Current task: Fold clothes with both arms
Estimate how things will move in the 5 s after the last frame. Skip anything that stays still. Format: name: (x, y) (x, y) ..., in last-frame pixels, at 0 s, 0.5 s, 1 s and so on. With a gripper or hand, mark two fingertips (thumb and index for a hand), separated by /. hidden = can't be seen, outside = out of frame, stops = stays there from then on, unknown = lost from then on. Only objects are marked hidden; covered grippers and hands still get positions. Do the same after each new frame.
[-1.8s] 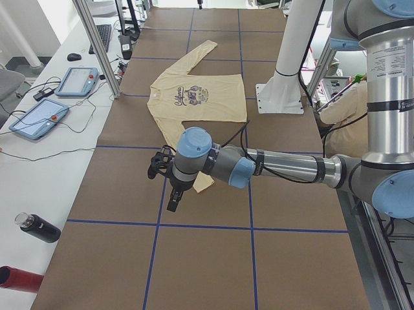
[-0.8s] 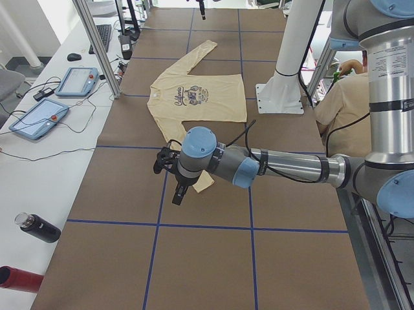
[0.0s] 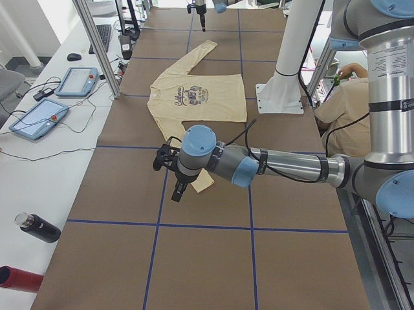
robot's right gripper: (204, 31)/(204, 26) (205, 35)/(205, 30) (207, 39)/(208, 35) (209, 41)/(209, 36) (209, 41)/(210, 37) (209, 42)/(209, 38) stops

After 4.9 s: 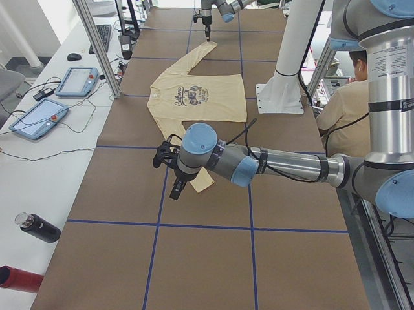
robot's left gripper: (175, 195)/(185, 174) (175, 195)/(185, 174) (174, 191)/(185, 170) (173, 187)/(184, 168) (173, 190)/(184, 170) (173, 190)/(184, 170) (173, 189)/(184, 169) (180, 182)/(188, 162) (182, 187)/(188, 169) (186, 192)/(191, 175) (194, 191)/(197, 174)
robot's right gripper: (209, 41)/(209, 40) (209, 40)/(209, 40) (206, 40)/(206, 40) (193, 51)/(193, 51) (176, 65)/(176, 65) (167, 83)/(167, 83) (169, 102)/(169, 101) (163, 106)/(169, 103) (162, 90)/(172, 87) (175, 65)/(183, 62) (181, 49)/(187, 46)

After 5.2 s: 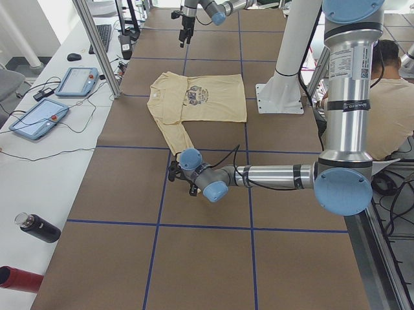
yellow long-sleeved shirt: (193, 106) (193, 106) (193, 106) (193, 106) (193, 106) (193, 106) (194, 105) (194, 102) (195, 99) stops
robot's left gripper: (195, 192)/(198, 176) (197, 193)/(199, 181) (198, 194)/(200, 182) (199, 193)/(201, 183) (200, 189)/(200, 187) (200, 166)/(200, 166) (197, 123)/(197, 123) (195, 84)/(195, 84) (186, 64)/(186, 64) stops
robot's right gripper: (182, 48)/(188, 45) (182, 48)/(188, 44) (182, 48)/(188, 45) (182, 48)/(188, 45) (182, 49)/(188, 45) (182, 48)/(188, 44) (183, 45)/(188, 41) (185, 40)/(189, 34) (187, 36)/(191, 30) stops

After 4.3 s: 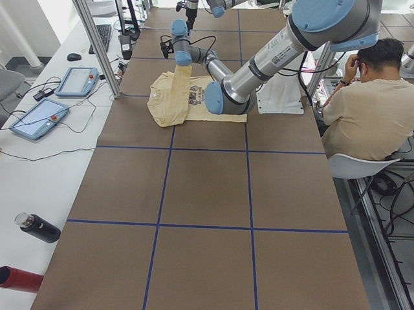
robot's left gripper: (181, 62)/(181, 62) (185, 63)/(185, 63) (184, 62)/(184, 61) (184, 64)/(183, 58) (188, 67)/(187, 61) (192, 82)/(191, 75) (188, 92)/(188, 84) (187, 94)/(187, 86) stops
robot's right gripper: (188, 36)/(191, 30) (188, 36)/(192, 30) (188, 36)/(192, 30) (188, 36)/(192, 30) (193, 41)/(198, 36) (213, 58)/(218, 53) (232, 71)/(238, 67) (236, 75)/(243, 71) (237, 76)/(243, 72) stops

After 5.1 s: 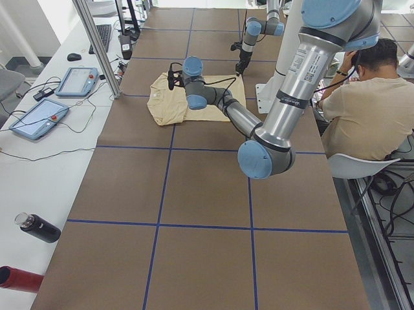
seated person's hand: (355, 59)/(355, 52) (355, 59)/(355, 52) (356, 60)/(356, 52) (358, 65)/(358, 58) (360, 67)/(360, 61) (360, 62)/(363, 55) (361, 59)/(367, 51) (365, 59)/(370, 50) (369, 59)/(374, 49) (367, 63)/(370, 53) (360, 68)/(361, 60)
robot's left gripper: (188, 96)/(188, 88) (188, 96)/(188, 88) (189, 98)/(188, 90) (208, 108)/(206, 100) (233, 120)/(230, 113) (242, 123)/(239, 117) (245, 124)/(242, 118) (246, 124)/(244, 119) (246, 121)/(245, 121) (250, 114)/(249, 114) (254, 105)/(253, 104)
robot's right gripper: (238, 76)/(241, 74) (239, 75)/(239, 75) (240, 74)/(240, 74) (240, 74)/(240, 74) (240, 73)/(240, 73) (240, 74)/(240, 74) (240, 74)/(240, 74) (240, 74)/(240, 74) (240, 74)/(240, 74) (241, 72)/(241, 72) (248, 63)/(248, 63)

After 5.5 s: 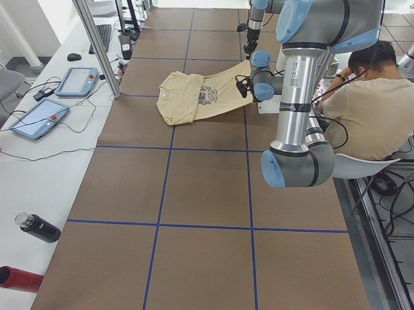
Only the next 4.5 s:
yellow long-sleeved shirt: (203, 94) (196, 95) (189, 96) (186, 97) stops
seated person's hand: (353, 73)/(353, 67) (353, 71)/(353, 64) (354, 68)/(353, 61) (355, 68)/(354, 61) (356, 67)/(355, 60) (357, 68)/(356, 61) (356, 70)/(355, 63) (355, 73)/(355, 67) (355, 77)/(356, 71) (354, 81)/(357, 76)
robot's left gripper: (255, 101)/(254, 101) (236, 102)/(236, 102) (207, 103)/(207, 103) (180, 105)/(180, 105) (167, 115)/(167, 115) (164, 120)/(164, 120) (163, 122)/(163, 122) (163, 123)/(163, 122) (161, 123)/(159, 117) (161, 117)/(159, 109)
robot's right gripper: (248, 60)/(248, 60) (230, 60)/(230, 60) (204, 58)/(204, 58) (184, 61)/(184, 61) (170, 68)/(170, 68) (169, 70)/(169, 70) (169, 72)/(169, 72) (168, 72)/(168, 72) (163, 72)/(168, 68) (168, 61)/(176, 57)

